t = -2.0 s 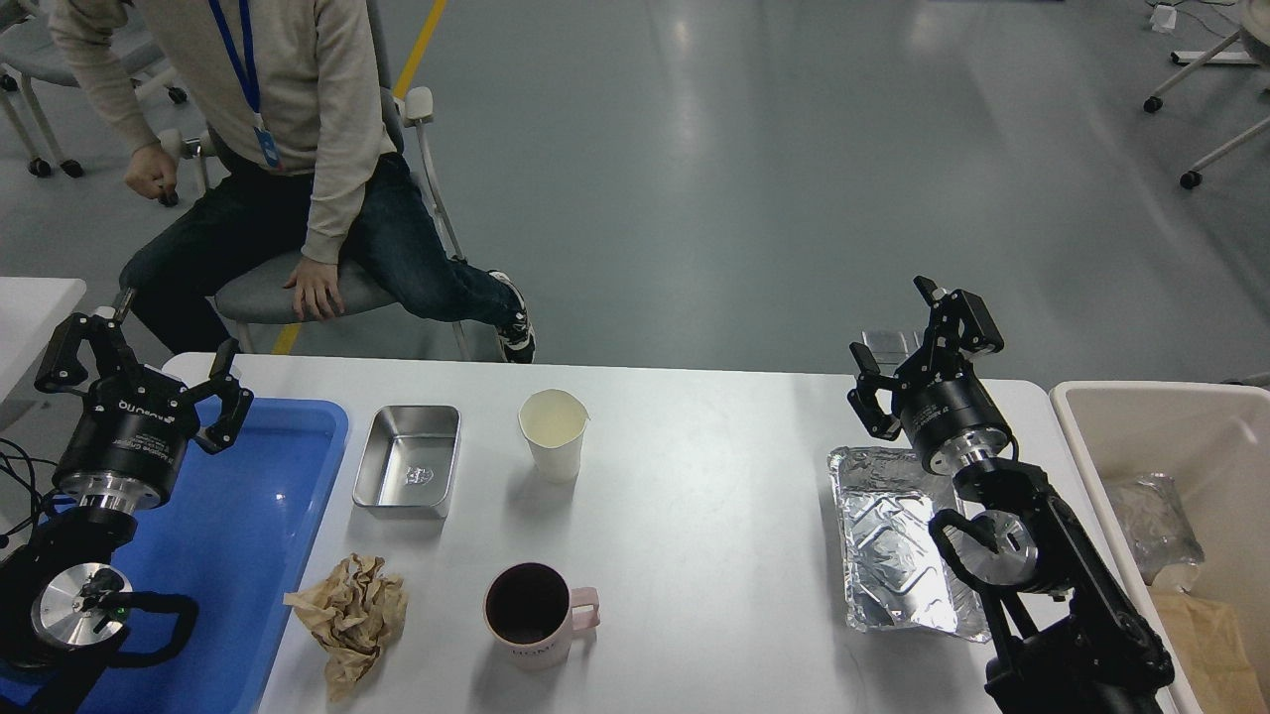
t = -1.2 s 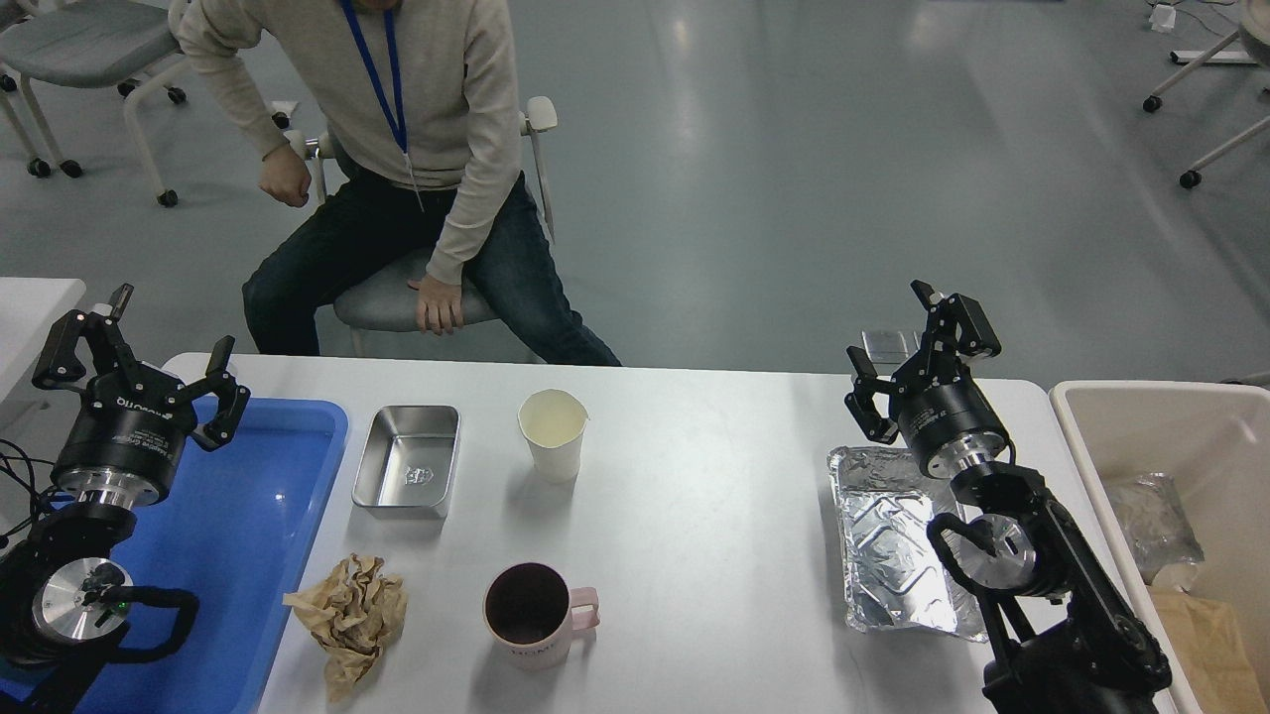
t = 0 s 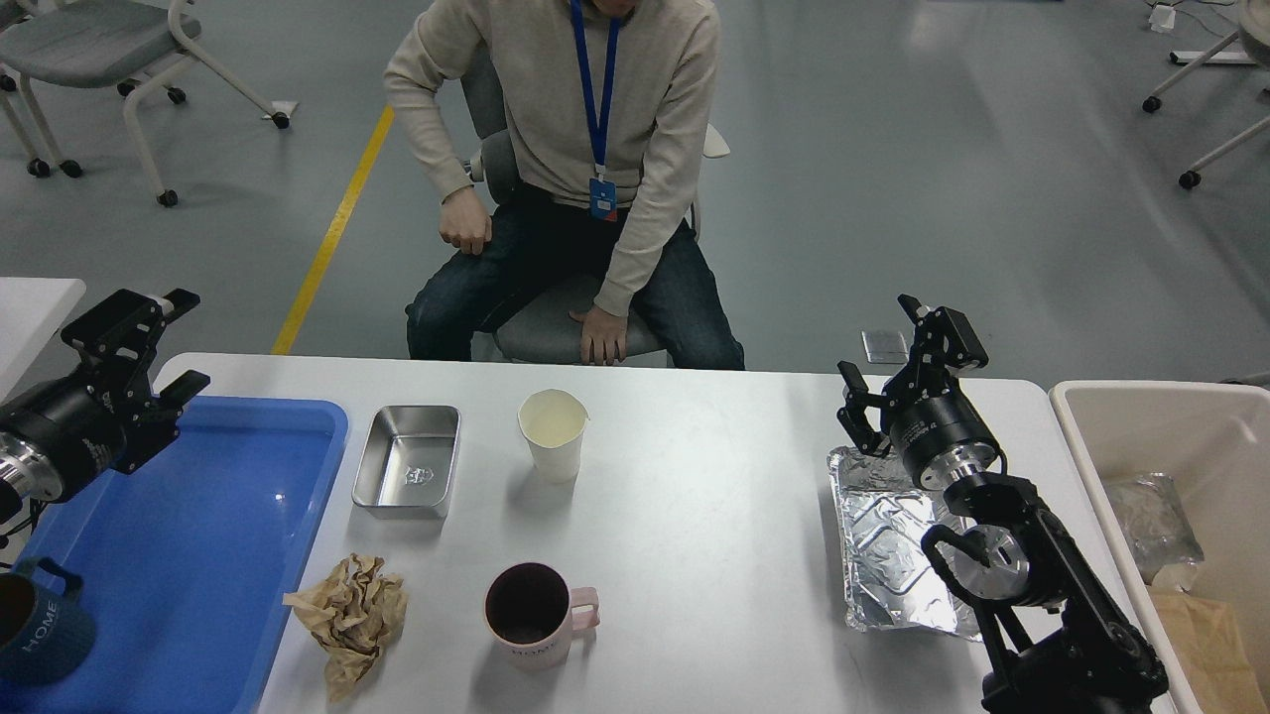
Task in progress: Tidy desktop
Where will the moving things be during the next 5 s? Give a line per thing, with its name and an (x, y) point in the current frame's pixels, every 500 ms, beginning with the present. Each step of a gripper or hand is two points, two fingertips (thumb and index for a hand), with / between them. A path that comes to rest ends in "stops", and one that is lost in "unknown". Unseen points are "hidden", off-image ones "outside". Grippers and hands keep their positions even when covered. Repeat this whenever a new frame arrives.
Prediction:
hand on the left: (488, 236)/(476, 248) (593, 296)/(588, 309) (593, 296)/(593, 311) (585, 303)/(583, 319) stops
hand on the right: (575, 317)/(585, 359) (593, 295)/(593, 319) (578, 290)/(578, 310) stops
robot's left gripper: (191, 291)/(201, 364) (135, 341)/(119, 415) (126, 402)/(85, 469) (182, 385)/(136, 444) (323, 381)/(289, 436) (416, 455)/(376, 497) (480, 517)/(429, 546) (496, 564)/(441, 583) (514, 598)/(482, 605) (500, 607)/(490, 609) (485, 615)/(485, 615)
robot's right gripper: (901, 290)/(846, 351) (890, 296)/(837, 357) (884, 300)/(832, 362) (885, 307)/(833, 368) (886, 311)/(834, 372) (886, 316)/(834, 377) (886, 321)/(835, 381) (888, 321)/(837, 382) stops

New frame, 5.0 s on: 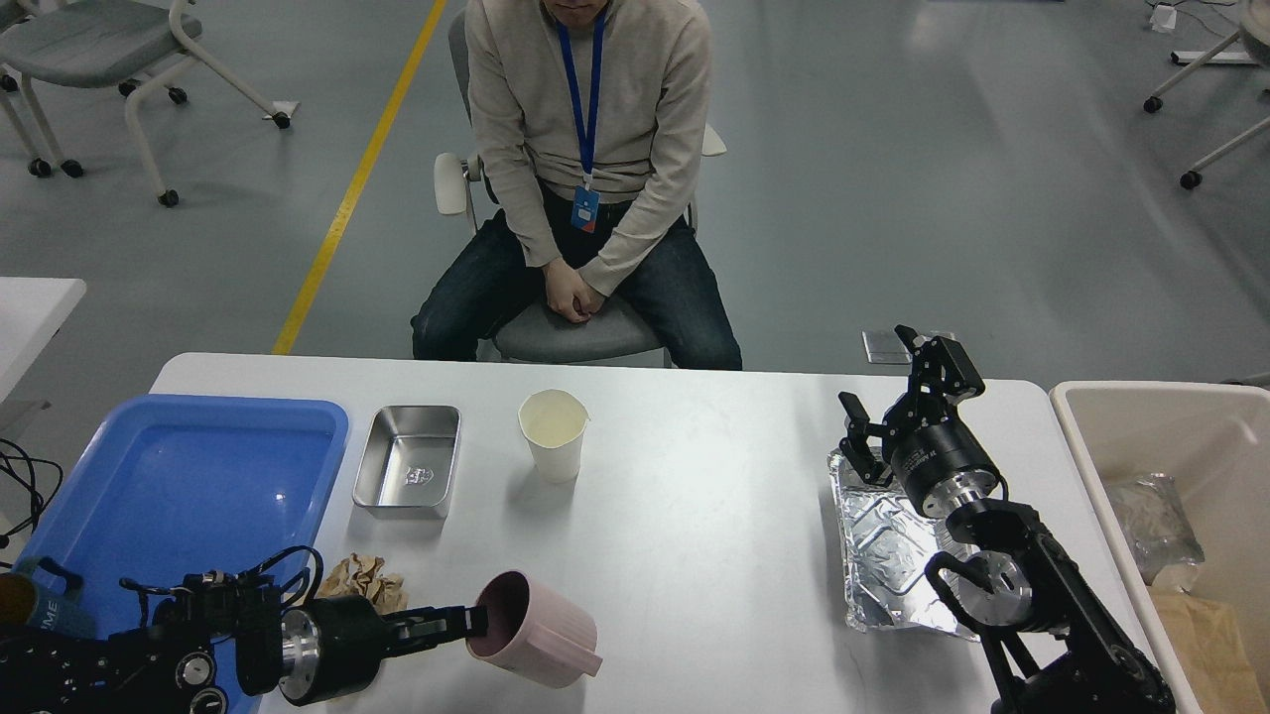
pink mug: (534, 629) (442, 547) (240, 521) (133, 578) (159, 639) stops
robot's left gripper: (485, 615)/(485, 615) (412, 538)/(412, 538) (205, 506)/(205, 506) (67, 550)/(67, 550) (101, 631)/(101, 631) (91, 629)/(91, 629) (105, 621)/(92, 625) (135, 606)/(61, 630) (149, 462)/(81, 484) (268, 329)/(212, 344) (250, 326)/(193, 342)

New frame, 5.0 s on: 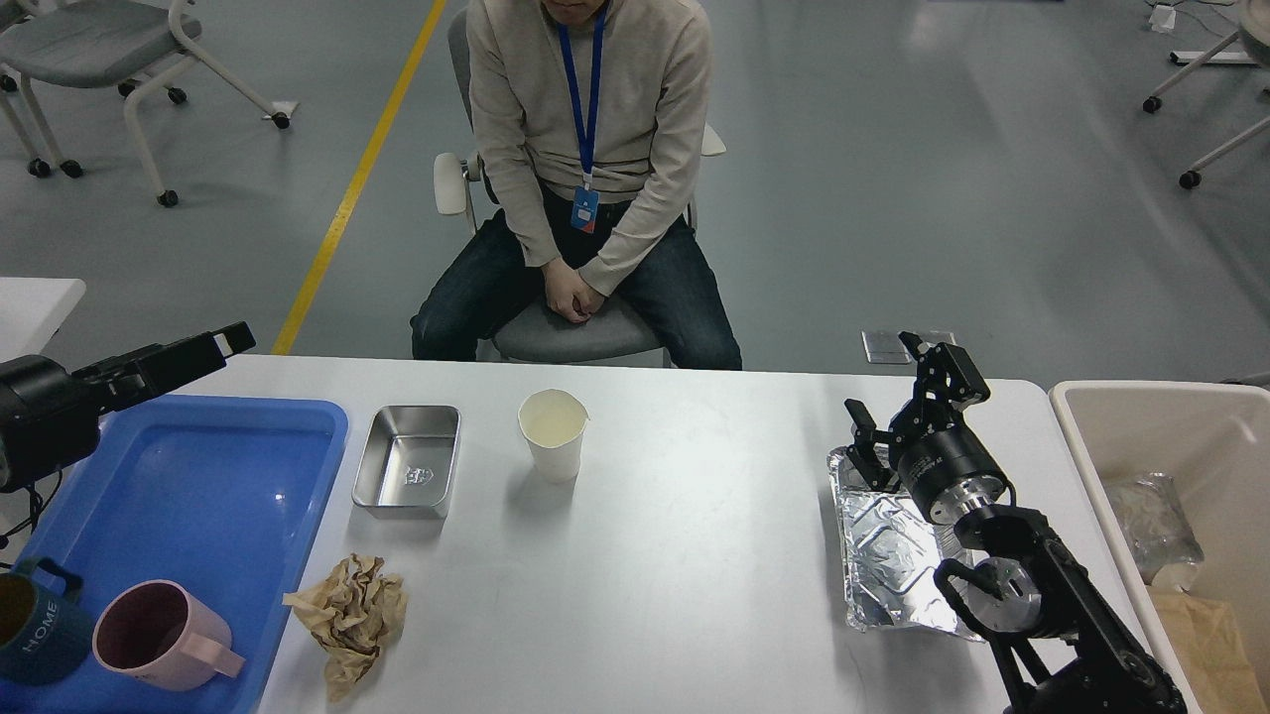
small steel container: (409, 460) (409, 460) (409, 460) (409, 460) (409, 460) (409, 460) (409, 460) (414, 462) (407, 445) (351, 378) (248, 361)
robot's left gripper: (250, 326)/(193, 342) (282, 363)/(229, 387) (337, 403)/(286, 426) (364, 448)/(314, 471) (363, 467)/(317, 489) (362, 479)/(325, 495) (368, 489)/(343, 500) (366, 496)/(366, 496) (367, 487)/(367, 487) (311, 416)/(310, 416) (187, 398)/(185, 399)

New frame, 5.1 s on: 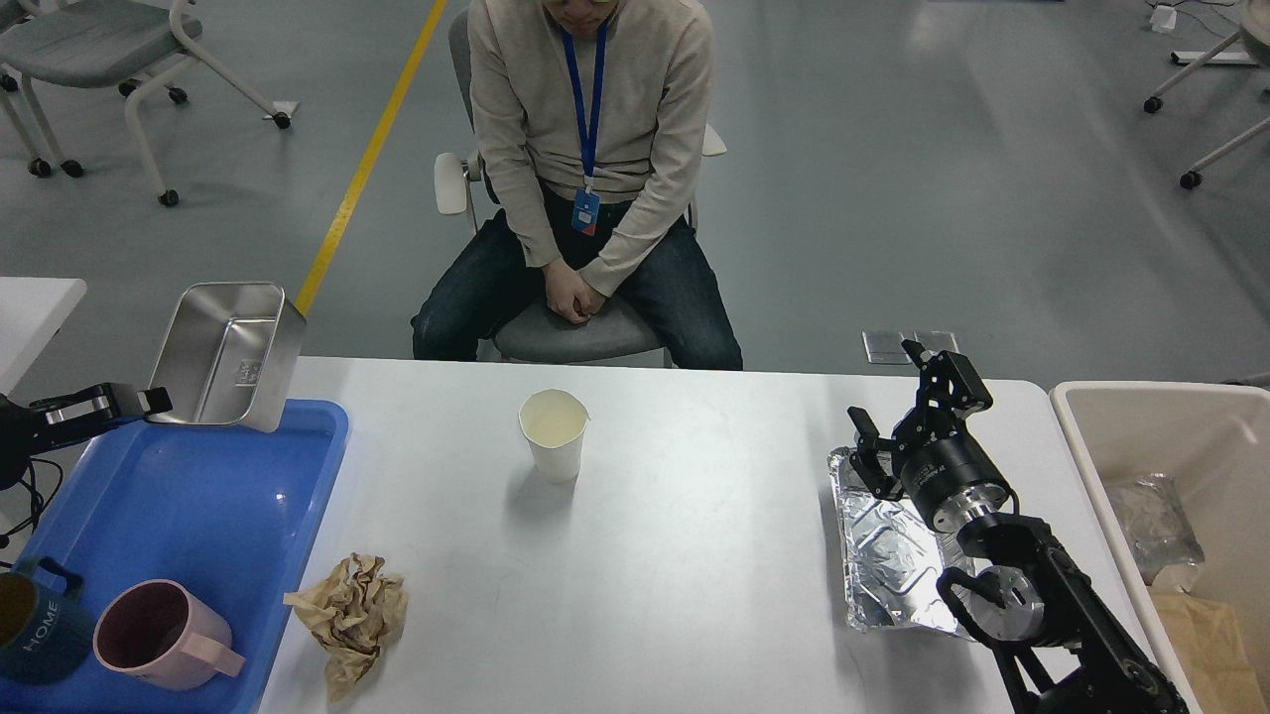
small steel container: (226, 357) (202, 388) (170, 442) (179, 518) stops
hand on the right: (575, 292)/(569, 313) (575, 292)/(569, 313) (575, 292)/(569, 313) (574, 292)/(568, 313) (574, 292)/(568, 313) (579, 280)/(574, 298) (583, 248)/(581, 262) outside outside outside (562, 204)/(573, 229)
robot's left gripper: (167, 394)/(165, 395) (132, 436)/(127, 439) (105, 455)/(96, 458) (138, 487)/(130, 490) (157, 317)/(103, 356) (61, 102)/(89, 185) (122, 144)/(194, 217) (100, 216)/(189, 275) (95, 244)/(179, 302) (115, 262)/(197, 318) (133, 280)/(212, 335)
robot's right gripper: (905, 335)/(855, 396) (899, 338)/(850, 400) (897, 337)/(849, 398) (897, 338)/(849, 399) (895, 336)/(847, 397) (893, 335)/(845, 397) (906, 335)/(860, 397) (931, 333)/(926, 400) (1060, 381)/(1113, 421) (1044, 430)/(1119, 414) (1077, 469)/(1155, 446)

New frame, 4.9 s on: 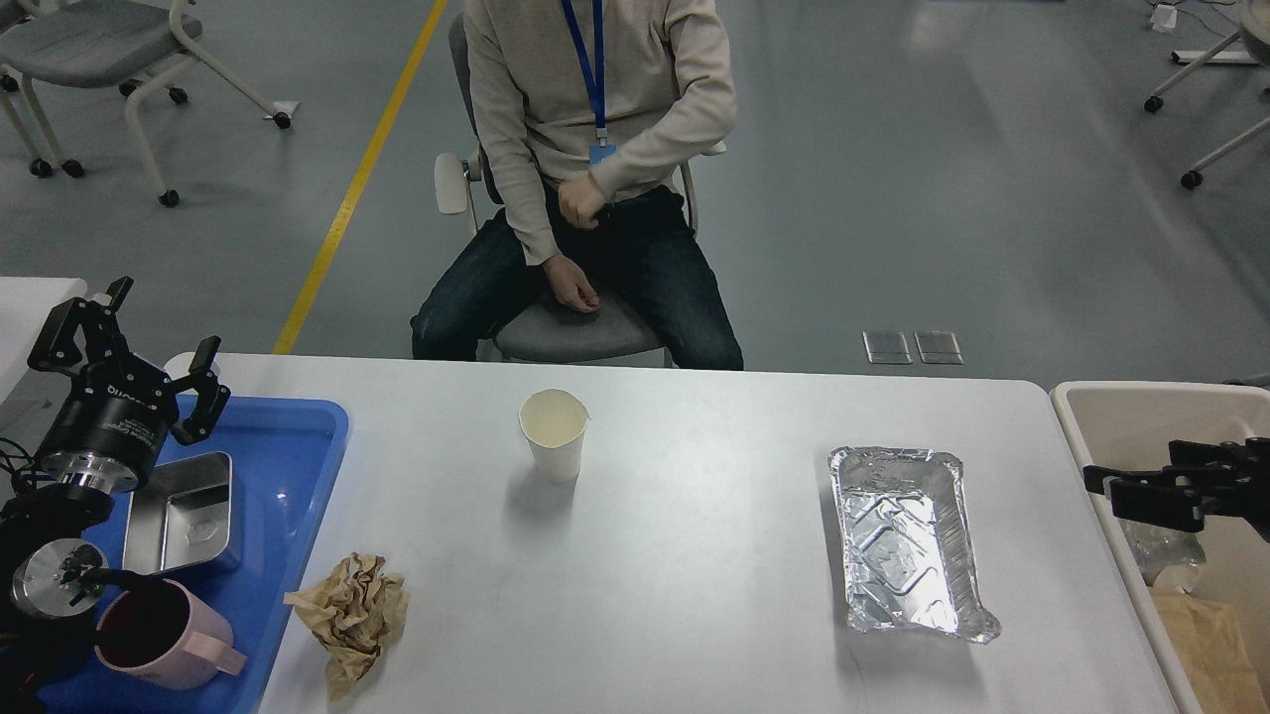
aluminium foil tray: (907, 541) (907, 541) (907, 541) (907, 541) (907, 541) (907, 541) (907, 541) (905, 537) (858, 519) (852, 517) (926, 483)
hand on the left: (595, 294)/(593, 311) (590, 294)/(595, 310) (573, 300)/(568, 319) (572, 301)/(566, 321) (573, 301)/(567, 323) (572, 301)/(566, 323) (539, 259)/(537, 289) outside outside outside outside
hand on the right: (562, 194)/(574, 220) (563, 264)/(572, 286) (569, 295)/(565, 317) (572, 299)/(568, 321) (574, 299)/(569, 321) (574, 299)/(568, 323) (563, 303)/(568, 328) (560, 300)/(559, 326) stops
robot's left gripper: (133, 279)/(212, 333) (134, 282)/(213, 336) (135, 294)/(212, 348) (127, 298)/(204, 353) (128, 299)/(204, 353) (133, 303)/(209, 357) (139, 306)/(213, 360) stops
robot's right gripper: (1085, 467)/(1164, 443) (1045, 466)/(1119, 452) (985, 470)/(1040, 494) (911, 562)/(956, 598) (867, 611)/(904, 658) (898, 596)/(921, 662) (888, 573)/(905, 642) (872, 587)/(880, 614) (873, 595)/(873, 595) (869, 589)/(869, 589) (950, 561)/(950, 561)

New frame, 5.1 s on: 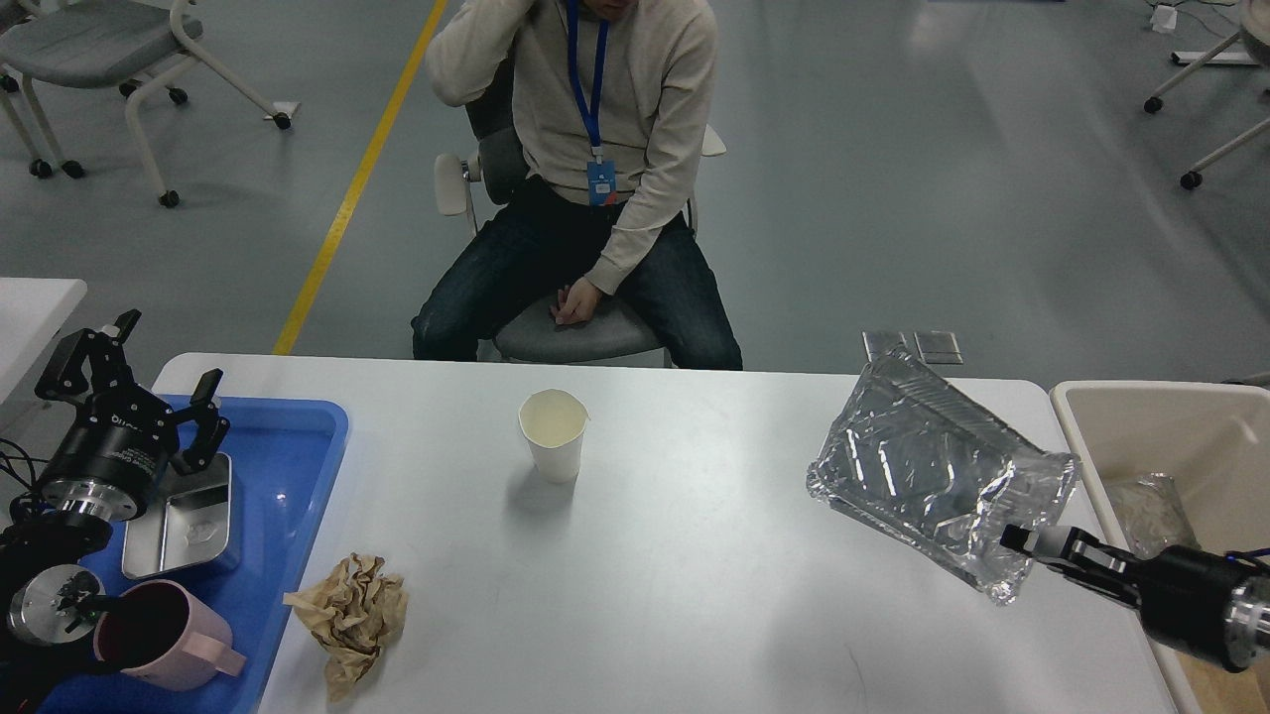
aluminium foil tray: (941, 476) (922, 489) (809, 528) (757, 556) (753, 565) (752, 565) (768, 517) (775, 499) stops
hand on the left: outside outside (508, 31)/(486, 26) (492, 300)/(442, 306) stops
robot's left gripper: (140, 313)/(214, 368) (134, 307)/(209, 362) (125, 304)/(200, 359) (85, 289)/(161, 348) (84, 290)/(160, 350) (93, 293)/(168, 352) (177, 313)/(233, 376) (240, 314)/(253, 384) (238, 327)/(212, 385) (187, 453)/(137, 507) (249, 421)/(208, 473)
robot's right gripper: (974, 542)/(974, 542) (1003, 541)/(1003, 541) (889, 526)/(889, 526) (820, 532)/(820, 532) (820, 571)/(820, 571) (825, 561)/(825, 561) (845, 522)/(845, 522) (844, 521)/(844, 521) (850, 534)/(850, 534) stops

